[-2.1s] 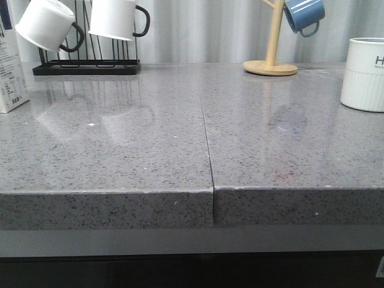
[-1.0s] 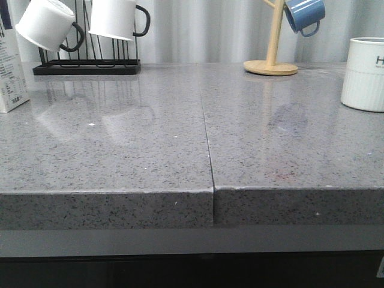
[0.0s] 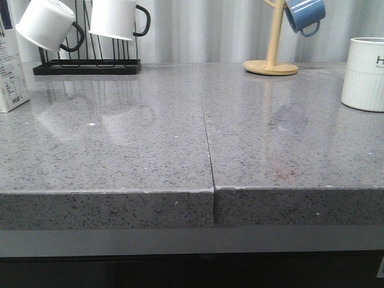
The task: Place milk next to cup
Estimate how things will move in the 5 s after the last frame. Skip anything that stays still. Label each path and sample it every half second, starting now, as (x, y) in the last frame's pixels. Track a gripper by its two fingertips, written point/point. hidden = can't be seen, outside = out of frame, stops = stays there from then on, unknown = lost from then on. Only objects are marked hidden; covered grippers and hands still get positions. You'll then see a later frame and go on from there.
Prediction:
white HOME mug: (373, 75) (373, 75) (373, 75) (370, 74) (342, 54) (313, 34) (240, 43) (214, 76) (213, 77) (211, 79) (210, 80)
robot's right gripper: outside outside outside outside outside (360, 28)/(362, 28) (265, 32)/(267, 32) (246, 75)/(248, 75) (236, 81)/(251, 80) (253, 67)/(279, 67) outside

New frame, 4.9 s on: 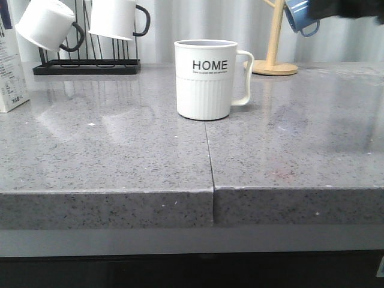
robot's right gripper: (311, 3)/(339, 4) outside stops

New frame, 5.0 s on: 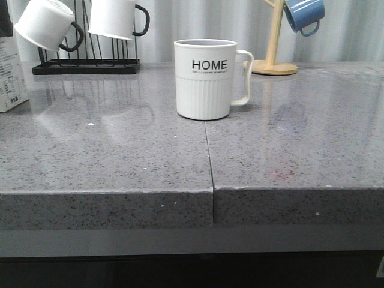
blue and white milk carton: (6, 61) (4, 59) (15, 46) (47, 38) (79, 45) (110, 52) (130, 57) stops
robot's left gripper: outside outside outside outside outside (117, 4)/outside outside outside outside stops

